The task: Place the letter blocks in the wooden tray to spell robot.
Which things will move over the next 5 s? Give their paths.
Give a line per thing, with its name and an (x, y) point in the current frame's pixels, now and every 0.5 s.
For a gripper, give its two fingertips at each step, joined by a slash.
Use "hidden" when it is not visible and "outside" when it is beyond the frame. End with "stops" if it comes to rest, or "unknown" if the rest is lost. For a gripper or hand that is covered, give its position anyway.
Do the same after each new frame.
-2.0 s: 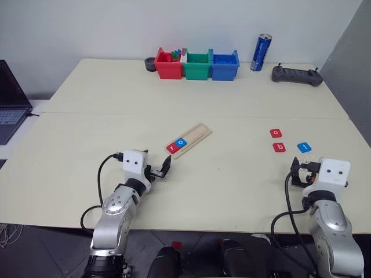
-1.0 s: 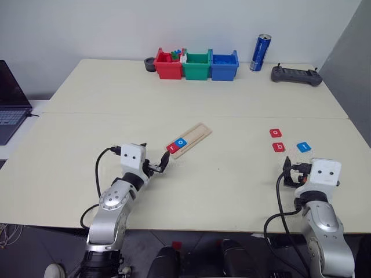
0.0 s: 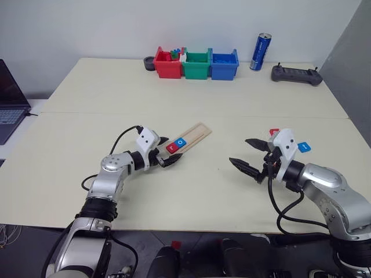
wooden tray: (188, 141) (188, 141) (188, 141) (189, 141) (197, 147) (218, 161) (238, 173) (239, 174) stops
red letter r block: (173, 148) (173, 148) (173, 148) (173, 148) (180, 152) (197, 161) (213, 169) (216, 170) (218, 171) stops
blue letter o block: (181, 142) (181, 142) (181, 142) (181, 142) (189, 148) (207, 159) (225, 170) (227, 171) (229, 172) stops
left gripper: (169, 139)/(183, 153) (170, 139)/(185, 154) (170, 141)/(184, 155) (171, 142)/(184, 154) (179, 145)/(190, 160) (199, 153)/(204, 172) (218, 160)/(218, 183) (220, 162)/(220, 184) (222, 163)/(222, 185) stops
right gripper: (228, 158)/(245, 140) (227, 156)/(244, 140) (226, 159)/(243, 142) (226, 158)/(242, 140) (231, 156)/(248, 138) (239, 165)/(250, 142) (243, 174)/(249, 148) (246, 178)/(251, 152) (249, 182)/(253, 155) (258, 185)/(262, 159) (267, 184)/(270, 158)

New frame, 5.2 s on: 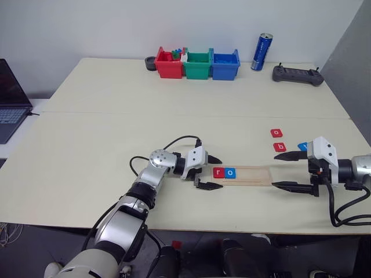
red letter b block: (279, 147) (280, 147) (281, 148) (282, 148) (282, 148) (281, 148) (280, 147) (282, 148) (290, 161) (289, 178) (289, 179)
left gripper: (223, 163)/(223, 186) (210, 153)/(215, 177) (202, 150)/(213, 173) (200, 153)/(216, 174) (202, 154)/(217, 175) (205, 155)/(219, 177) (204, 156)/(217, 180) (205, 153)/(218, 178) (205, 157)/(217, 182) (206, 161)/(216, 188) (207, 164)/(215, 192)
right gripper: (271, 184)/(274, 158) (268, 173)/(277, 152) (268, 162)/(284, 146) (271, 151)/(292, 141) (275, 148)/(298, 140) (275, 147)/(297, 143) (272, 148)/(292, 147) (277, 150)/(289, 148) (284, 162)/(296, 159) (282, 179)/(296, 176) (280, 169)/(305, 164)

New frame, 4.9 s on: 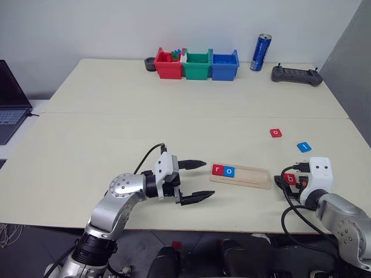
red letter b block: (289, 179) (288, 179) (289, 179) (284, 177) (269, 174) (254, 170) (246, 170) (242, 170) (241, 173) stops
right gripper: (277, 179)/(301, 176) (286, 171)/(303, 155) (283, 200)/(286, 174) (277, 192)/(278, 169) (263, 184)/(264, 167) (249, 176)/(251, 164) (241, 176)/(243, 164) (237, 176)/(239, 163) (236, 180)/(238, 164) (238, 180)/(242, 158) (239, 178)/(244, 155)

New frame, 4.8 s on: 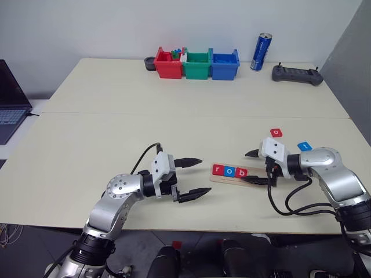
red letter o block: (277, 133) (277, 133) (277, 133) (277, 133) (276, 132) (275, 132) (278, 132) (283, 134) (288, 169) (289, 181) (289, 182)
right gripper: (240, 178)/(245, 155) (239, 178)/(243, 155) (239, 179)/(244, 155) (261, 153)/(264, 145) (271, 140)/(286, 133) (269, 135)/(290, 129) (270, 135)/(285, 131) (277, 136)/(289, 131) (283, 174)/(290, 164) (282, 188)/(288, 171) (282, 191)/(288, 171)

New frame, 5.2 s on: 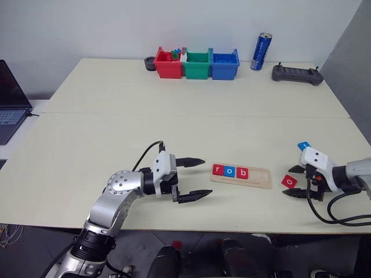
red letter o block: (289, 182) (280, 178) (268, 173) (258, 173) (256, 174) (264, 172) (278, 170) (288, 172) (289, 172) (288, 171) (286, 171)
right gripper: (282, 192)/(288, 171) (274, 186)/(278, 169) (263, 179)/(266, 166) (254, 178)/(256, 166) (252, 180)/(254, 168) (261, 178)/(262, 165) (274, 175)/(278, 163) (283, 176)/(293, 166) (280, 176)/(294, 163) (284, 177)/(285, 159) (288, 178)/(277, 156)

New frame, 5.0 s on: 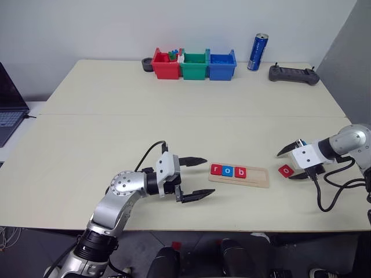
wooden tray: (239, 175) (239, 175) (240, 176) (240, 176) (240, 176) (241, 176) (242, 176) (242, 177) (242, 177) (243, 176) (246, 178)
blue letter o block: (227, 171) (228, 171) (228, 172) (228, 172) (228, 172) (229, 172) (230, 172) (231, 173) (231, 173) (232, 173) (234, 174)
red letter b block: (240, 173) (240, 173) (241, 173) (241, 173) (241, 173) (242, 173) (243, 174) (244, 174) (244, 174) (245, 175) (248, 175)
red letter o block: (286, 171) (283, 174) (281, 183) (281, 182) (278, 180) (262, 176) (255, 175) (259, 175) (257, 175) (257, 176) (260, 177)
right gripper: (288, 178)/(277, 156) (284, 180)/(280, 168) (281, 189)/(280, 177) (281, 194)/(281, 171) (277, 186)/(277, 174) (261, 182)/(262, 169) (254, 180)/(255, 168) (258, 181)/(259, 169) (256, 182)/(257, 169) (258, 182)/(260, 160) (272, 162)/(281, 145)

